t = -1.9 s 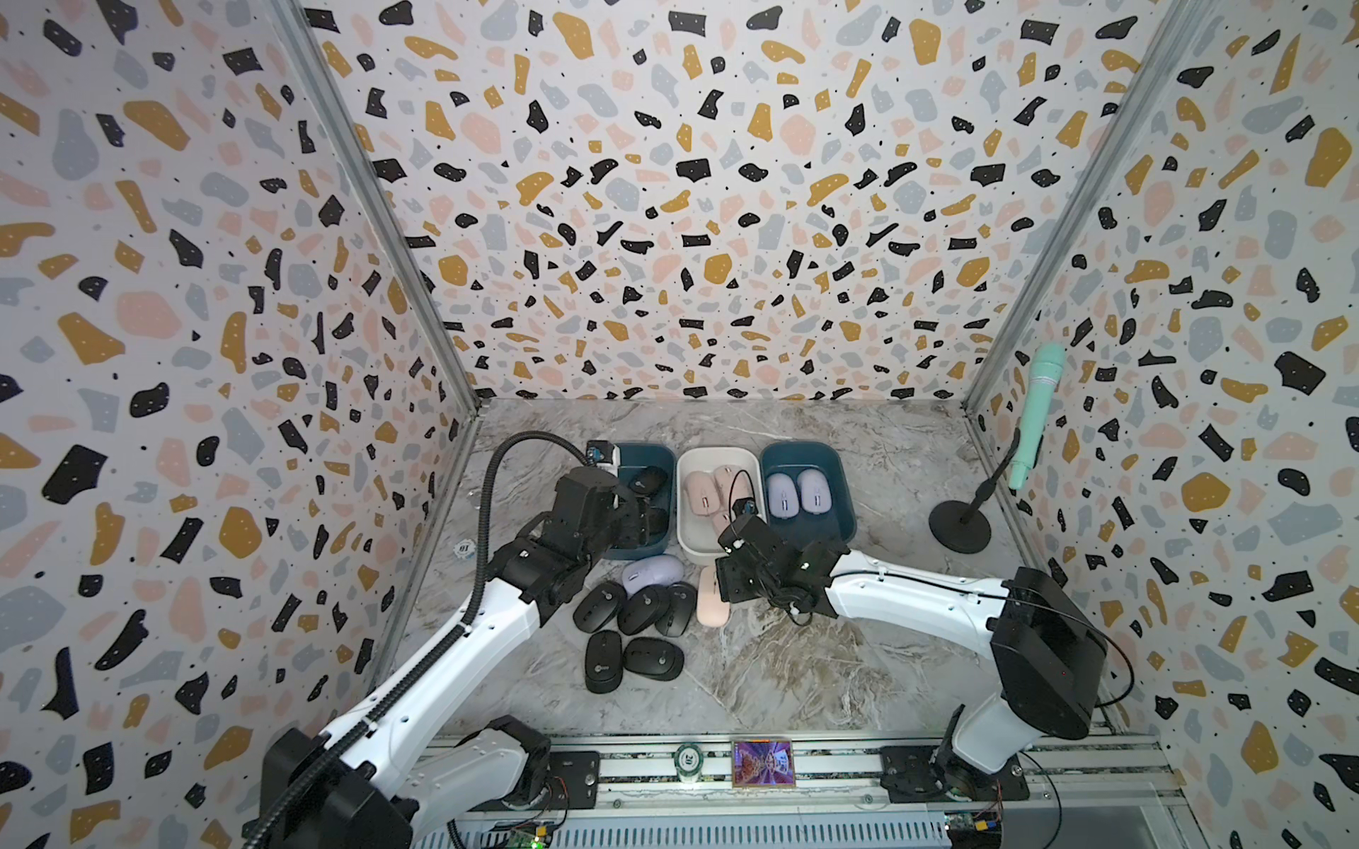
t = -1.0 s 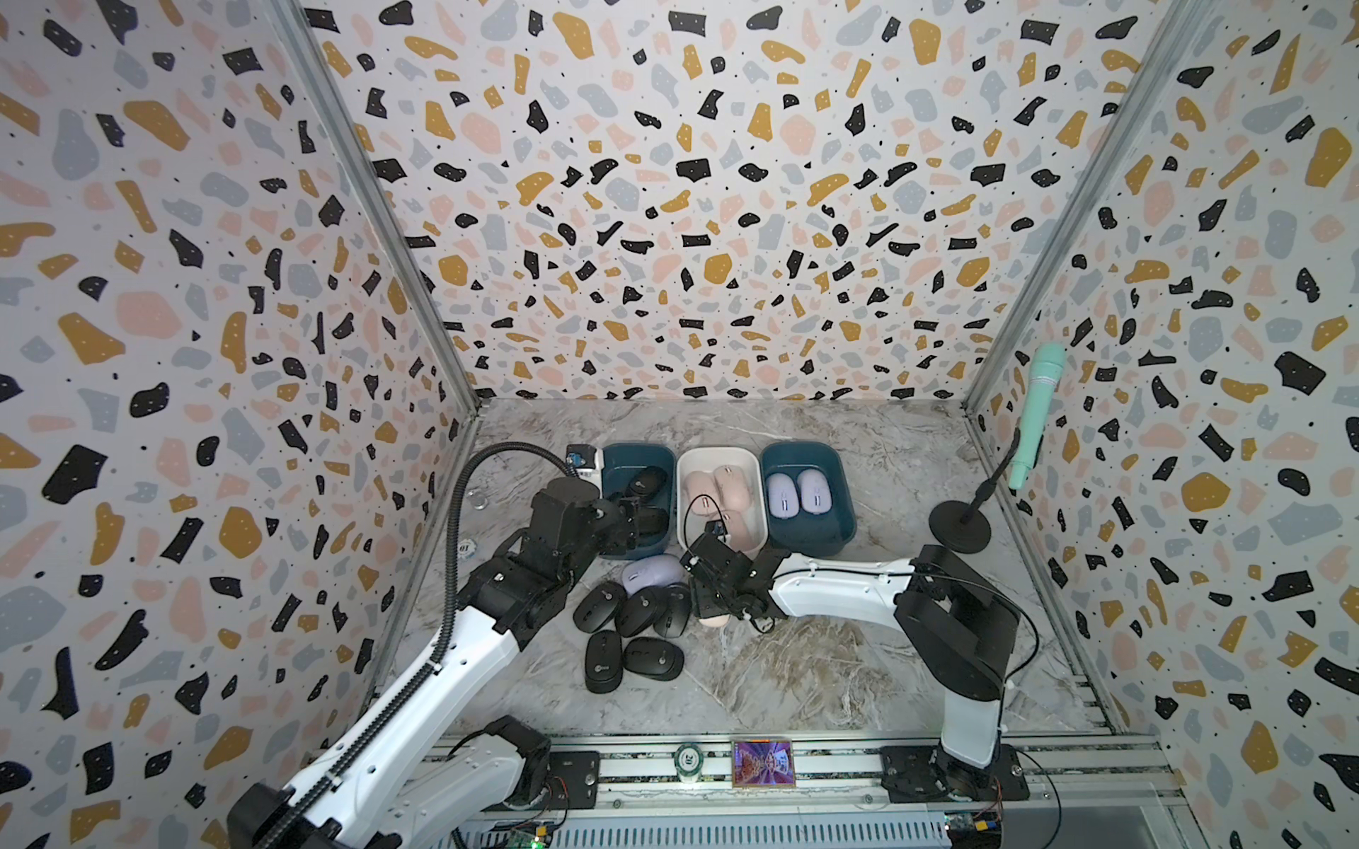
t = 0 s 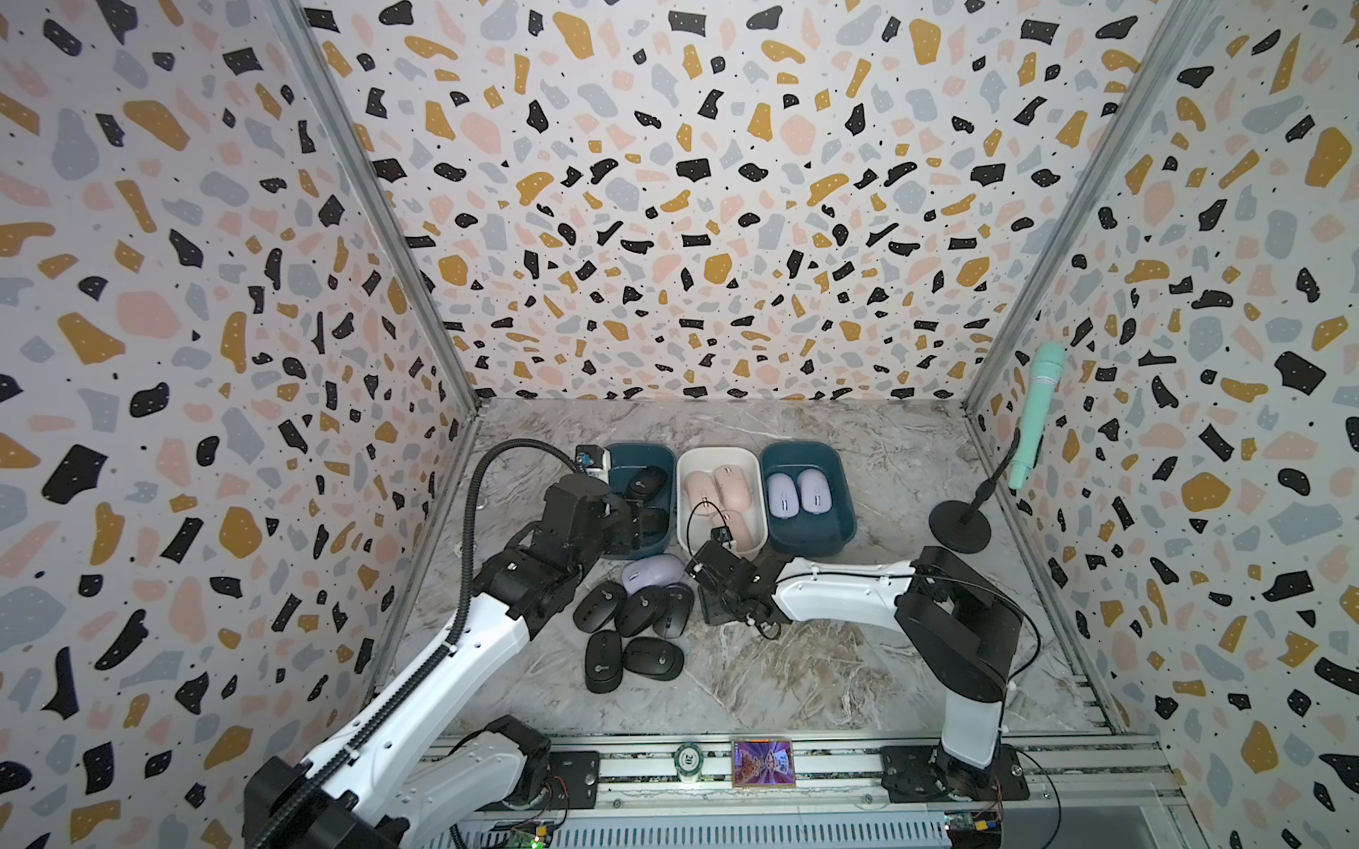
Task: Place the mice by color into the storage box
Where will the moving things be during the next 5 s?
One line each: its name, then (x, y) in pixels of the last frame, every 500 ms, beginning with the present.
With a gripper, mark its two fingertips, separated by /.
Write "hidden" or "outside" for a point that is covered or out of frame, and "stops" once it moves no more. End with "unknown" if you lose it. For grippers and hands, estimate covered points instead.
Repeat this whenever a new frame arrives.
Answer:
pink mouse: hidden (730, 603) (750, 594) (744, 563) (735, 536) (711, 525) stops
robot's left gripper: (595, 505)/(639, 506) (596, 503)/(639, 504) (609, 511)/(651, 514) (615, 517)/(656, 520) (611, 517)/(653, 520) (609, 517)/(651, 520) (607, 517)/(649, 519) (607, 517)/(649, 520) (600, 544)/(641, 546) (615, 599)/(654, 597) (619, 612)/(657, 610)
robot's right gripper: (709, 601)/(742, 593) (714, 599)/(743, 592) (723, 585)/(754, 578) (730, 521)/(760, 517) (700, 503)/(727, 497) (686, 515)/(712, 510) (681, 520)/(709, 516) (680, 507)/(709, 503) (712, 506)/(743, 501) (719, 514)/(749, 509) (724, 515)/(755, 511)

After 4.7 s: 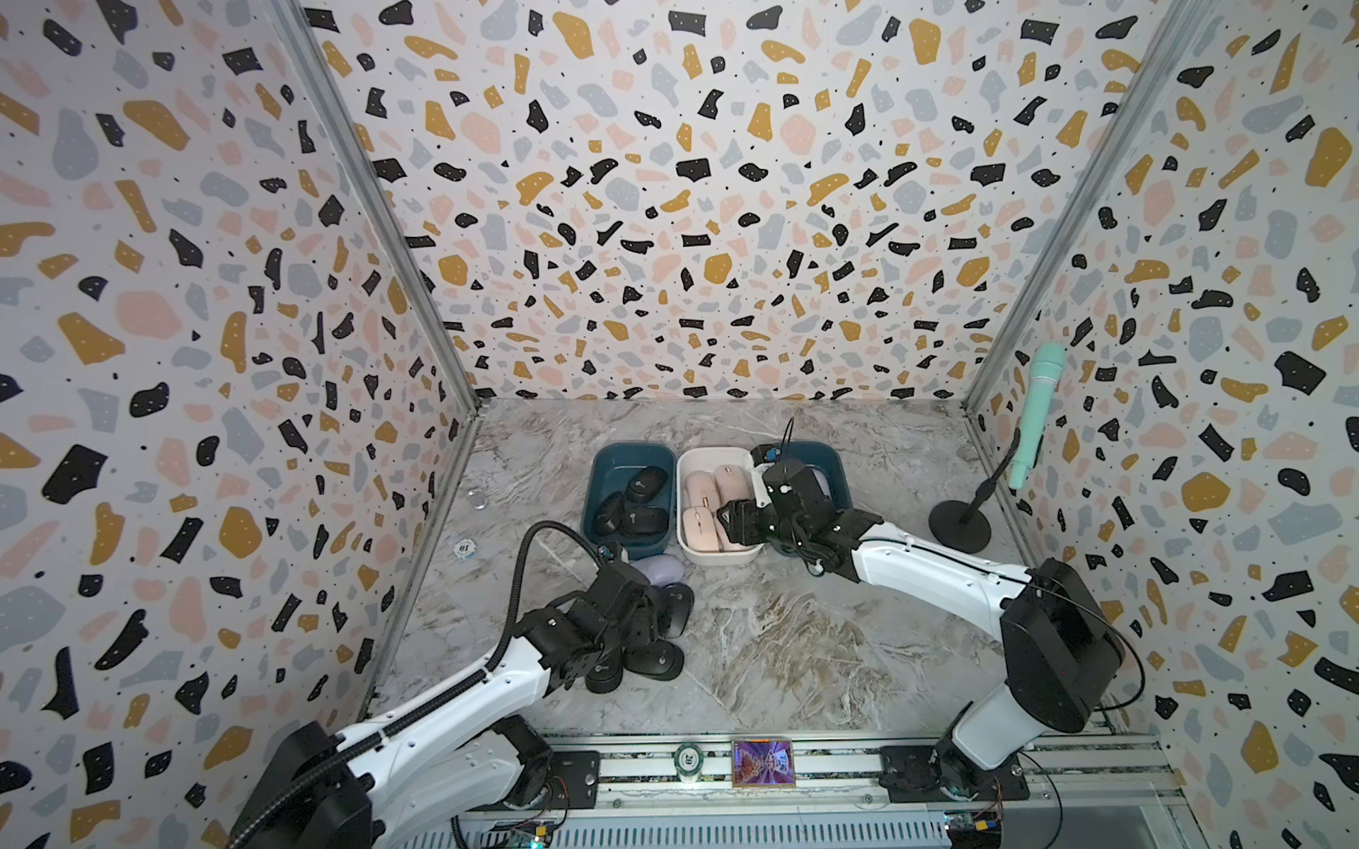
robot's left gripper: (615, 613)/(654, 610) (618, 612)/(657, 610) (622, 610)/(662, 613) (638, 608)/(676, 612) (640, 606)/(674, 610) (643, 603)/(669, 605) (637, 601)/(661, 603) (635, 603)/(662, 605) (643, 602)/(672, 603) (649, 604)/(678, 605) (637, 612)/(672, 612)

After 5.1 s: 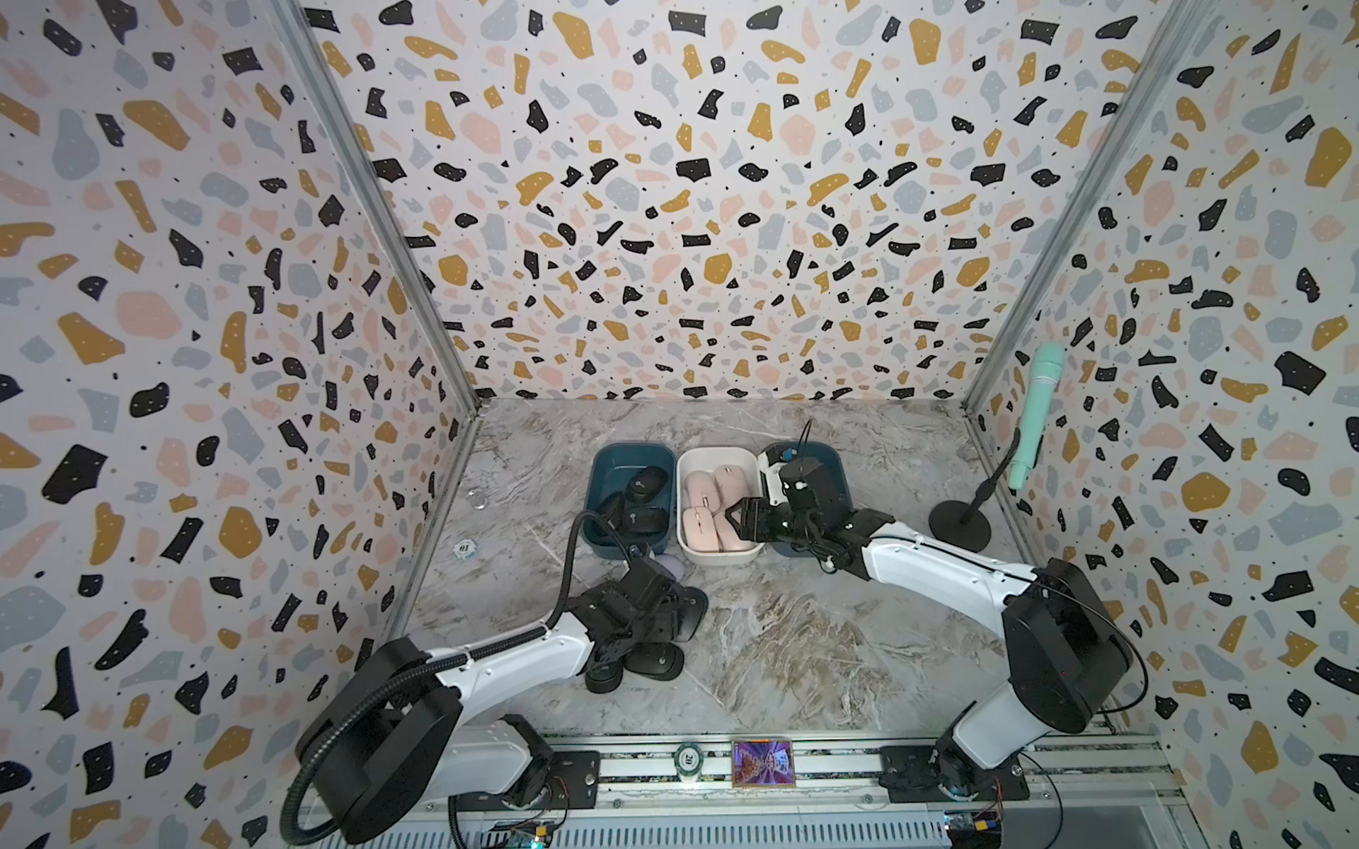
robot's left gripper: (636, 612)/(672, 611) (643, 603)/(677, 602) (648, 601)/(678, 601) (644, 599)/(672, 599) (632, 614)/(669, 614) (644, 614)/(679, 613) (656, 608)/(680, 608) (633, 607)/(647, 607) (628, 587)/(642, 587) (623, 513)/(637, 511) (627, 488)/(639, 488)

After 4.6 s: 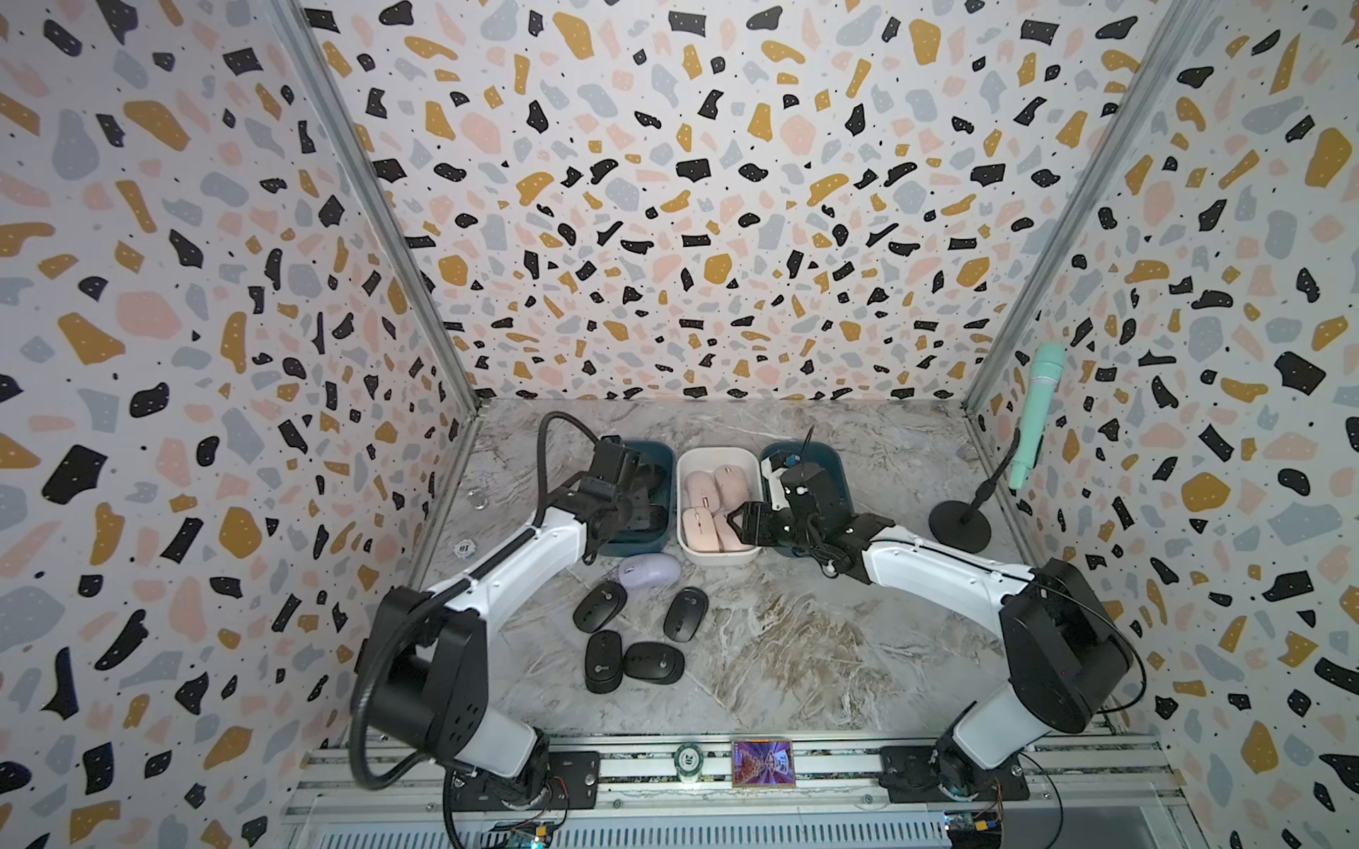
dark gray mouse: (686, 613) (686, 613) (686, 613) (686, 613) (686, 613) (686, 613) (683, 613) (690, 611) (711, 605) stops
robot's left gripper: (622, 506)/(635, 505) (624, 490)/(637, 491) (634, 491)/(646, 495) (628, 482)/(653, 489) (615, 486)/(645, 486) (571, 527)/(605, 518) (579, 538)/(612, 527) stops
robot's right gripper: (728, 518)/(757, 519) (734, 525)/(763, 527) (737, 523)/(765, 526) (740, 526)/(768, 528) (719, 553)/(749, 548) (680, 620)/(722, 603) (663, 613)/(708, 603) (695, 621)/(736, 611) (704, 611)/(741, 601) (701, 605)/(737, 593) (702, 602)/(732, 592)

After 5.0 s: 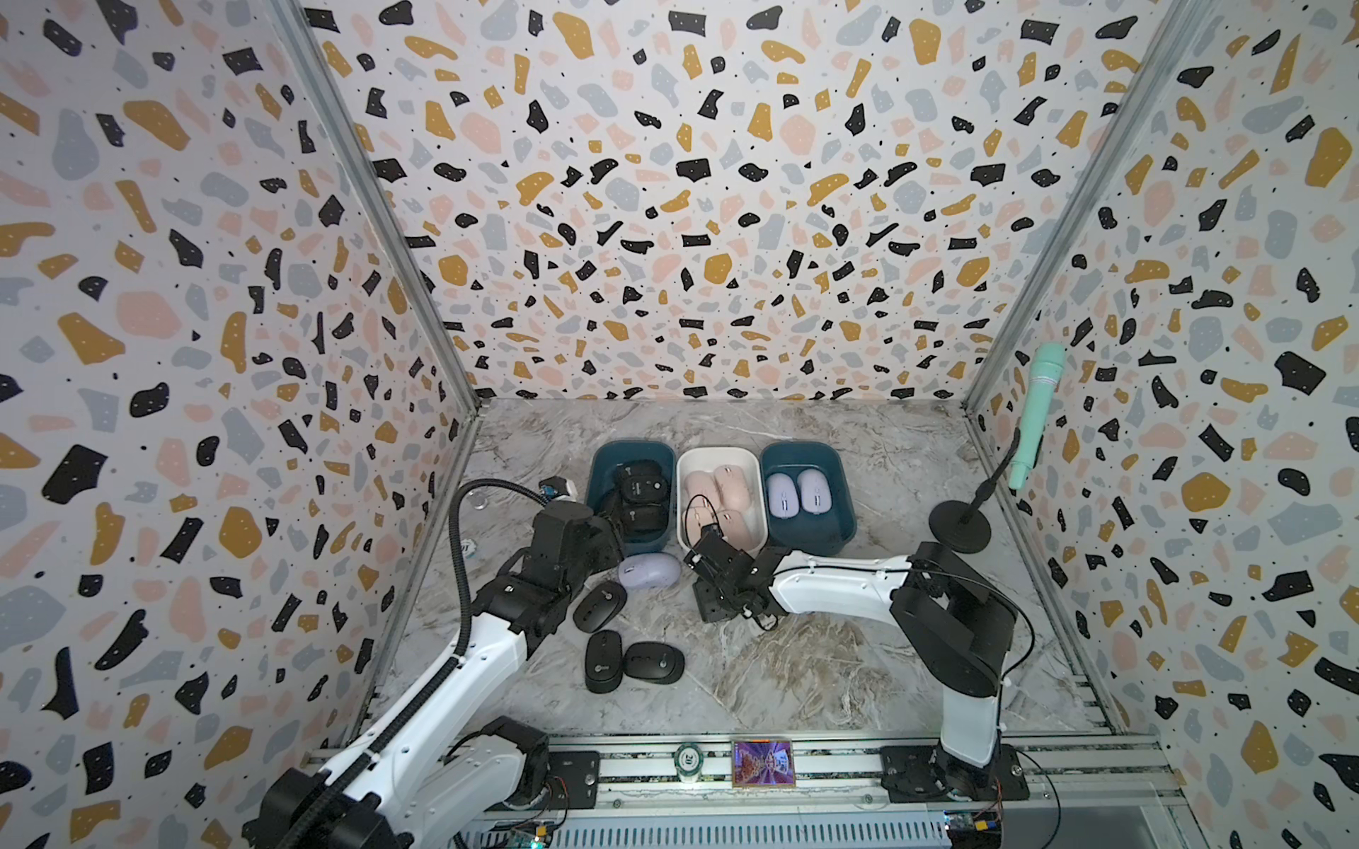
dark gray mouse: (711, 599) (704, 600) (669, 546) (639, 505) stops
robot's left gripper: (583, 537)/(617, 525) (576, 534)/(611, 522) (558, 526)/(595, 513) (553, 522)/(592, 509) (552, 525)/(590, 512) (552, 527)/(590, 514) (552, 533)/(591, 520) (552, 548)/(591, 538) stops
robot's right gripper: (702, 602)/(732, 592) (692, 603)/(722, 590) (650, 542)/(681, 528) (630, 504)/(658, 492) (623, 505)/(653, 493) (622, 501)/(653, 489) (638, 488)/(671, 473) (662, 636)/(686, 597) (646, 689)/(661, 641) (645, 686)/(658, 641) (649, 678)/(660, 643)

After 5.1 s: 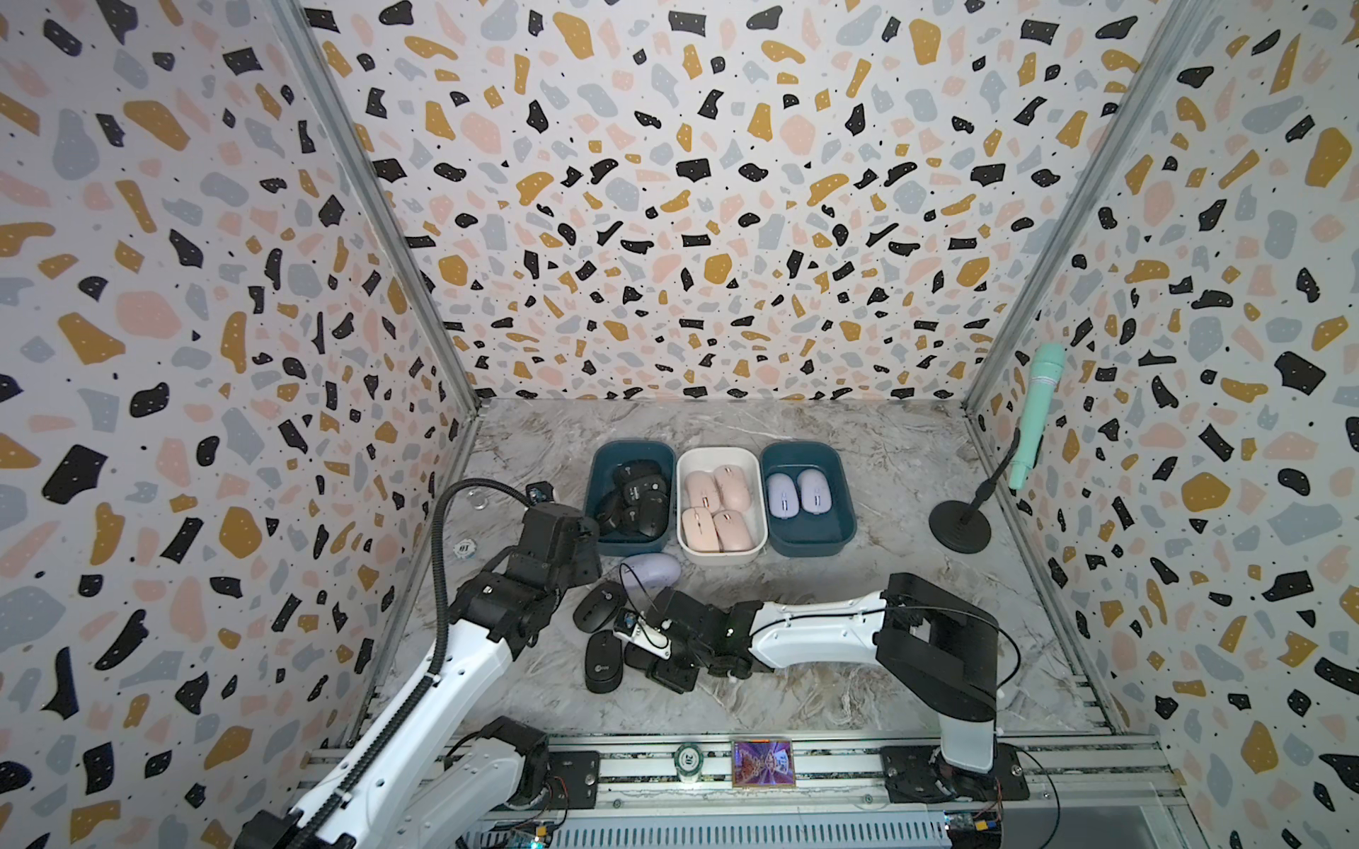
black mouse: (654, 662) (673, 635) (671, 618) (660, 554) (626, 508) stops
robot's left gripper: (548, 552)/(588, 543) (547, 552)/(588, 543) (545, 552)/(585, 542) (544, 551)/(584, 541) (541, 550)/(582, 538) (541, 550)/(581, 538) (541, 550)/(581, 537) (541, 550)/(581, 537) (538, 550)/(578, 536) (541, 566)/(580, 553) (556, 608)/(592, 591)
robot's right gripper: (649, 673)/(662, 638) (666, 647)/(683, 618) (666, 631)/(685, 602) (650, 570)/(672, 545) (617, 520)/(641, 502) (607, 518)/(631, 502) (605, 513)/(629, 497) (613, 517)/(641, 498) (641, 501)/(673, 481) (653, 616)/(678, 585) (667, 601)/(693, 575)

